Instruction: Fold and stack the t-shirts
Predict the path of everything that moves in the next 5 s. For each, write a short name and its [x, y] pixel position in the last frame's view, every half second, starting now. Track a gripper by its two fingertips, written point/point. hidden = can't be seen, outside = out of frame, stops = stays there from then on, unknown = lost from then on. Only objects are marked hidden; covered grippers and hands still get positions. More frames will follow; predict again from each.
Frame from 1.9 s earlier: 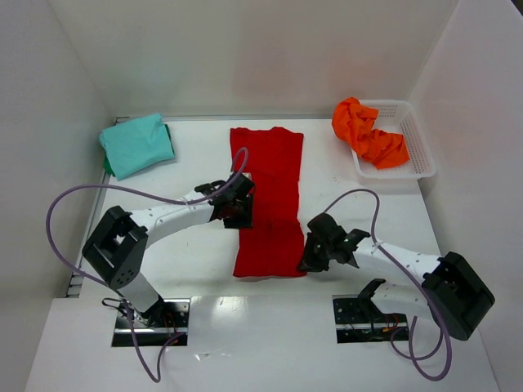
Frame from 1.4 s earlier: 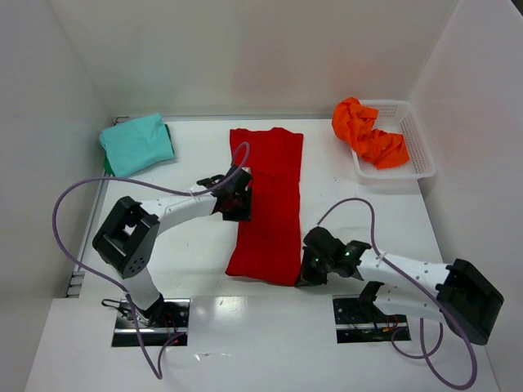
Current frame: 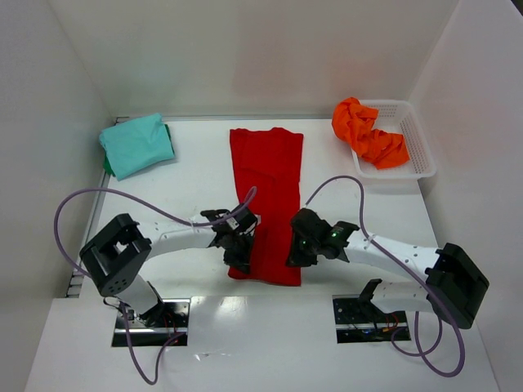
red t-shirt: [267, 205] [267, 205] [267, 205] [267, 205] [266, 211] [265, 216] [265, 216] [265, 216] [265, 212] [267, 203] [267, 203]
left gripper: [247, 274]/[249, 272] [254, 283]/[256, 281] [253, 260]/[256, 258] [247, 266]/[250, 264] [247, 257]/[251, 255] [245, 239]/[248, 237] [228, 182]/[231, 180] [233, 169]/[236, 166] [235, 164]/[237, 161] [235, 154]/[237, 143] [234, 167]/[232, 134]
right gripper: [287, 264]/[289, 266] [288, 266]/[290, 268] [289, 264]/[291, 267] [289, 263]/[292, 266] [289, 259]/[292, 262] [289, 245]/[292, 248] [290, 185]/[292, 187] [287, 176]/[289, 178] [283, 168]/[285, 170] [286, 155]/[293, 158] [290, 163]/[311, 168]

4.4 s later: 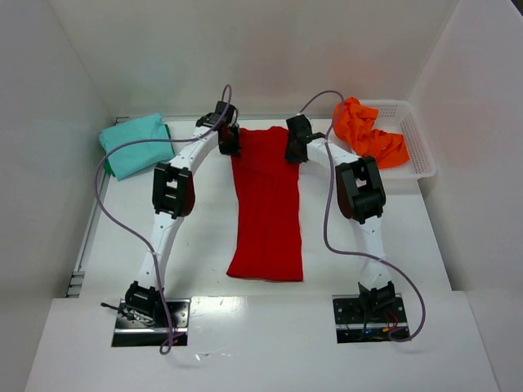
red t-shirt: [267, 203] [267, 203] [267, 203] [267, 203] [267, 203] [267, 203] [267, 201] [267, 193] [268, 183] [267, 176] [266, 172]
left gripper: [237, 156]/[239, 154] [229, 147]/[229, 113] [236, 223]/[241, 199] [221, 258]/[246, 253] [220, 271]/[243, 266] [226, 273]/[241, 270] [234, 268]/[239, 266] [239, 249]/[241, 247] [238, 219]/[241, 217] [237, 189]/[239, 187] [235, 177]/[237, 175]
right gripper: [285, 159]/[288, 162] [290, 143]/[310, 148] [286, 221]/[308, 227] [279, 264]/[305, 273] [286, 274]/[309, 284] [290, 275]/[304, 281] [294, 270]/[298, 273] [298, 251]/[300, 254] [297, 218]/[299, 220] [292, 190]/[294, 193] [291, 179]/[293, 182]

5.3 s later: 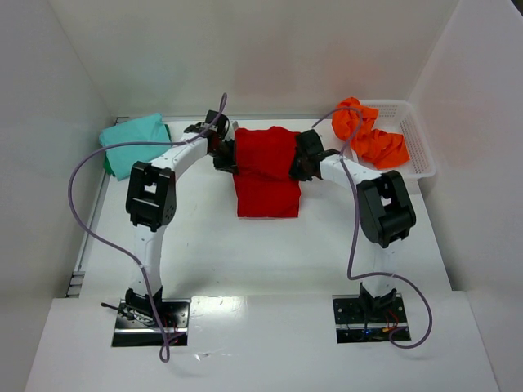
left gripper: [235, 173]/[238, 171] [225, 167]/[243, 164] [227, 166]/[243, 164] [230, 219]/[247, 217] [233, 222]/[246, 220] [234, 215]/[245, 212] [236, 216]/[239, 214] [231, 215]/[234, 213] [228, 213]/[233, 211] [223, 197]/[238, 194] [232, 187]/[234, 185]
right gripper: [289, 176]/[292, 178] [285, 161]/[297, 166] [295, 164]/[303, 171] [297, 201]/[307, 206] [292, 213]/[302, 217] [292, 215]/[301, 218] [294, 212]/[297, 215] [295, 214]/[297, 216] [297, 213]/[300, 215] [301, 194]/[305, 197] [293, 184]/[296, 187]

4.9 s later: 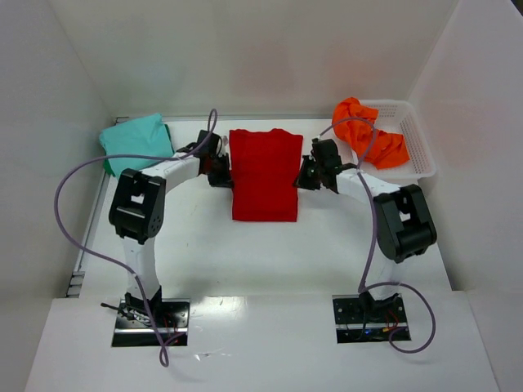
red t-shirt: [265, 175] [265, 175] [265, 175] [265, 175] [265, 175] [265, 175] [265, 175] [265, 175] [269, 190] [262, 213] [258, 214]
left gripper: [231, 188]/[234, 186] [234, 180]/[236, 178] [224, 170]/[232, 169] [216, 205]/[231, 203] [219, 220]/[235, 218] [223, 216]/[239, 213] [228, 215]/[239, 213] [234, 218]/[238, 217] [234, 232]/[237, 230] [227, 249]/[231, 247] [225, 241]/[228, 239]
right gripper: [293, 185]/[297, 187] [292, 184]/[295, 186] [296, 174]/[304, 177] [289, 205]/[303, 209] [287, 222]/[302, 226] [287, 218]/[299, 222] [287, 215]/[294, 219] [289, 215]/[293, 218] [296, 233]/[299, 235] [293, 250]/[295, 253] [291, 231]/[294, 234]

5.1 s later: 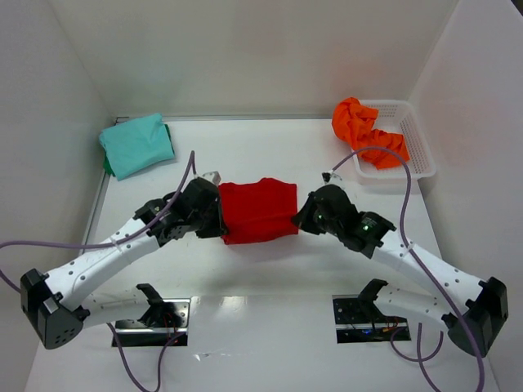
left gripper: [225, 235]/[228, 233] [221, 204]/[225, 202] [217, 198]/[225, 195] [213, 180]/[229, 176] [230, 188]/[238, 186] [239, 194]/[243, 192] [235, 189]/[241, 187] [228, 189]/[238, 186] [223, 213]/[237, 209] [229, 212]/[234, 210] [225, 213]/[229, 211]
right gripper: [292, 220]/[294, 223] [287, 192]/[289, 195] [285, 187]/[291, 191] [279, 176]/[293, 181] [282, 181]/[289, 185] [284, 186]/[287, 189] [284, 181]/[287, 184] [284, 175]/[287, 177] [278, 174]/[282, 178] [277, 190]/[281, 192] [278, 193]/[282, 196]

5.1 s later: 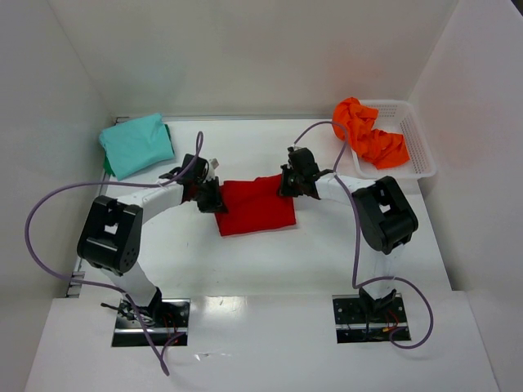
red t-shirt: [254, 206] [252, 206] [252, 206] [252, 206] [253, 205] [254, 204] [247, 196] [205, 156] [171, 131] [147, 128] [139, 137]
left gripper: [224, 213]/[228, 212] [216, 212]/[225, 209] [204, 201]/[225, 195] [206, 216]/[230, 208] [218, 211]/[239, 201] [223, 210]/[239, 202] [225, 198]/[229, 196] [187, 152]/[191, 149] [156, 125]/[159, 122] [129, 126]/[132, 122] [116, 139]/[119, 136]
right gripper: [278, 194]/[282, 196] [277, 193]/[285, 196] [275, 196]/[292, 199] [280, 200]/[294, 203] [283, 202]/[292, 204] [280, 203]/[288, 205] [282, 194]/[294, 198] [297, 159]/[318, 170] [302, 180]/[322, 191] [303, 182]/[324, 194] [303, 184]/[324, 196]

